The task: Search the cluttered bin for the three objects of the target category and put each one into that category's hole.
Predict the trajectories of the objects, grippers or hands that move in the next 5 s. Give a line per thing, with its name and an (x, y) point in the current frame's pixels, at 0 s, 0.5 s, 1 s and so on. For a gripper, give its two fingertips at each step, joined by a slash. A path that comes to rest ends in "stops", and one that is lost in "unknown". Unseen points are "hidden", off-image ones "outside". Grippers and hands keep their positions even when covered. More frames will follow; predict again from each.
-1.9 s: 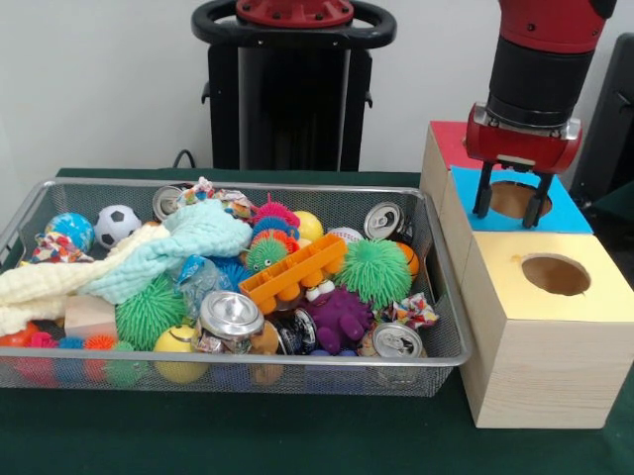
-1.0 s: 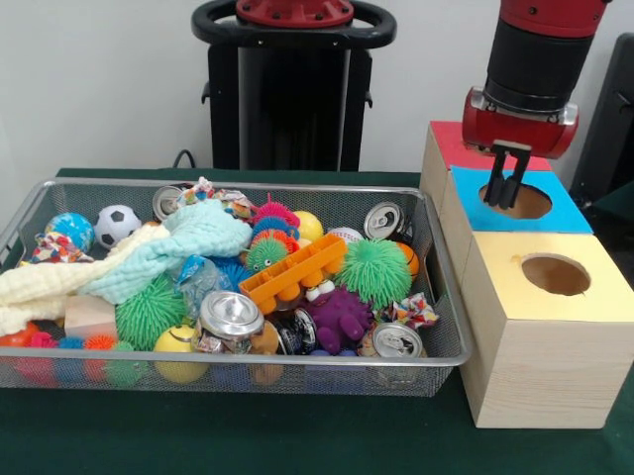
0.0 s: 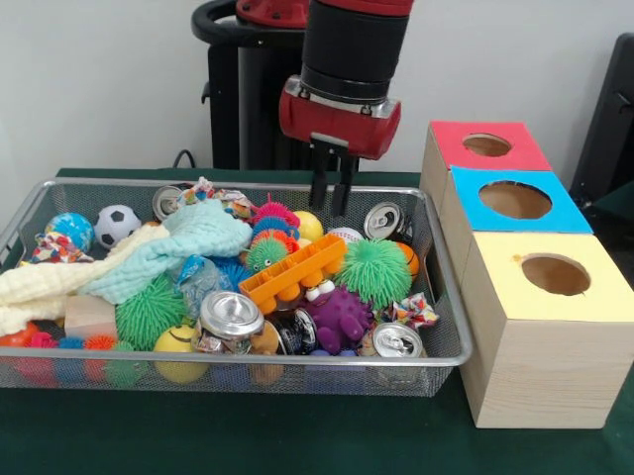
gripper: (320, 211)/(314, 210) (347, 226)/(306, 216) (347, 253)/(304, 246) (298, 249)/(257, 244) (293, 236)/(254, 231) (303, 230)/(264, 227) (281, 219)/(243, 217) (274, 222)/(236, 222) (316, 242)/(279, 250) (340, 257)/(305, 272) (310, 247)/(277, 264)

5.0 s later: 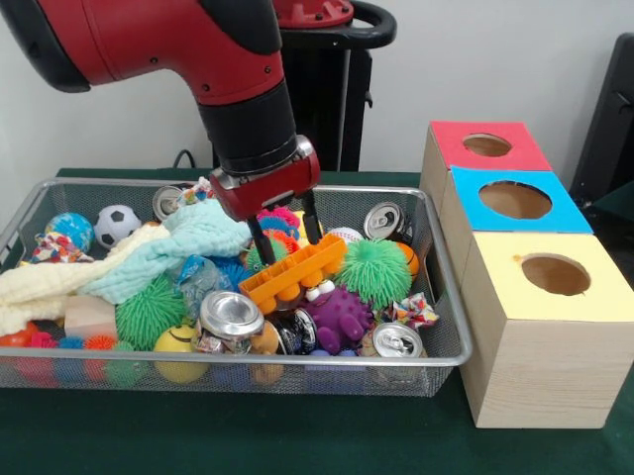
gripper: (309, 246)/(276, 264) (288, 228)/(254, 245) (270, 252)/(236, 266) (237, 280)/(202, 291) (195, 278)/(157, 287) (143, 247)/(103, 254) (146, 222)/(108, 229) (183, 217)/(145, 226) (227, 213)/(191, 225) (246, 240)/(211, 252) (244, 261)/(209, 272)

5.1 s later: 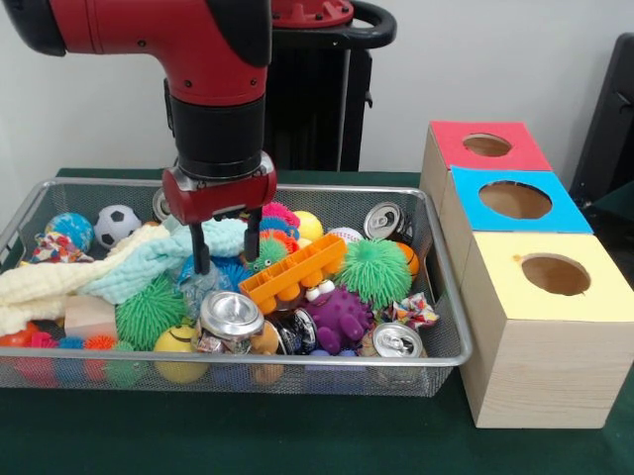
crushed clear plastic bottle with blue label: (203, 285) (202, 287) (197, 290) (187, 292) (179, 292) (174, 292) (174, 288) (175, 266) (181, 233) (226, 222) (343, 213)
gripper: (243, 262)/(208, 273) (237, 265)/(204, 276) (229, 275)/(195, 285) (207, 280)/(174, 289) (188, 284)/(166, 289) (175, 288)/(175, 288) (175, 288)/(175, 288) (174, 269)/(174, 269) (174, 228)/(174, 228) (216, 218)/(216, 218) (340, 218)/(340, 218)

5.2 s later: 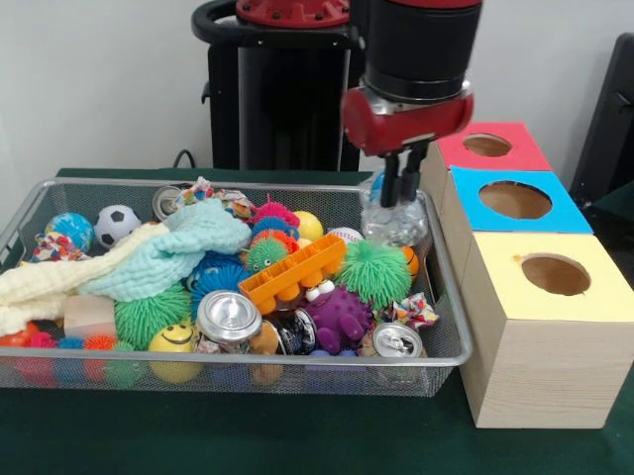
crushed clear plastic bottle with blue label: (392, 210) (437, 186) (440, 174) (441, 167) (458, 161) (468, 156) (465, 153) (477, 149) (504, 154) (525, 190) (537, 209)
gripper: (388, 209)/(388, 209) (442, 183)/(442, 183) (440, 171)/(440, 171) (434, 165)/(434, 165) (456, 157)/(456, 157) (469, 153)/(469, 153) (462, 151)/(462, 151) (467, 147)/(467, 147) (501, 152)/(501, 152) (521, 187)/(521, 187) (534, 210)/(534, 210)

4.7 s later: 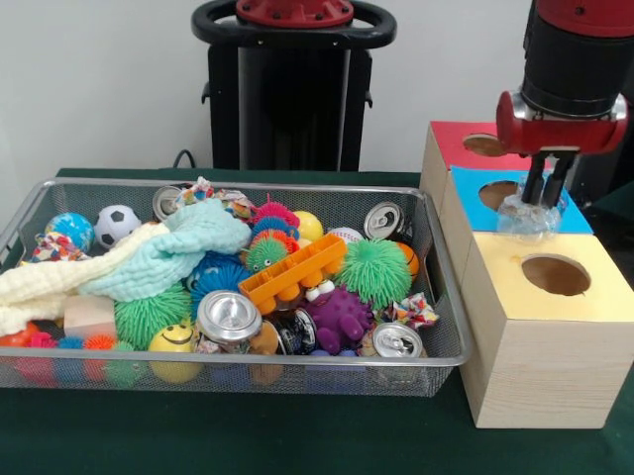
crushed clear plastic bottle with blue label: (532, 207) (541, 211) (543, 211) (540, 208) (533, 199) (529, 192) (520, 171) (508, 142) (502, 128) (509, 136) (514, 143)
gripper: (527, 205)/(527, 205) (534, 211)/(534, 211) (532, 211)/(532, 211) (530, 209)/(530, 209) (524, 202)/(524, 202) (520, 194)/(520, 194) (514, 180)/(514, 180) (493, 135)/(493, 135) (492, 127)/(492, 127) (501, 138)/(501, 138) (504, 145)/(504, 145)

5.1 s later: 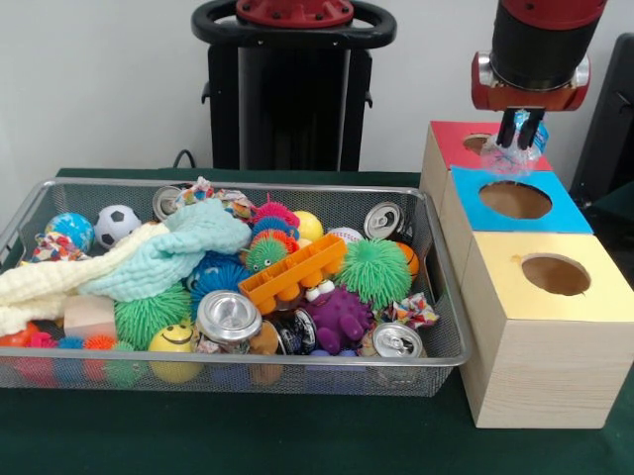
gripper: (505, 147)/(504, 147) (525, 151)/(486, 151) (525, 151)/(486, 151) (503, 167)/(465, 165) (433, 227)/(393, 223) (360, 237)/(318, 232) (310, 223)/(271, 218) (298, 217)/(260, 212) (267, 212)/(230, 207) (233, 199)/(197, 194) (217, 205)/(181, 201)

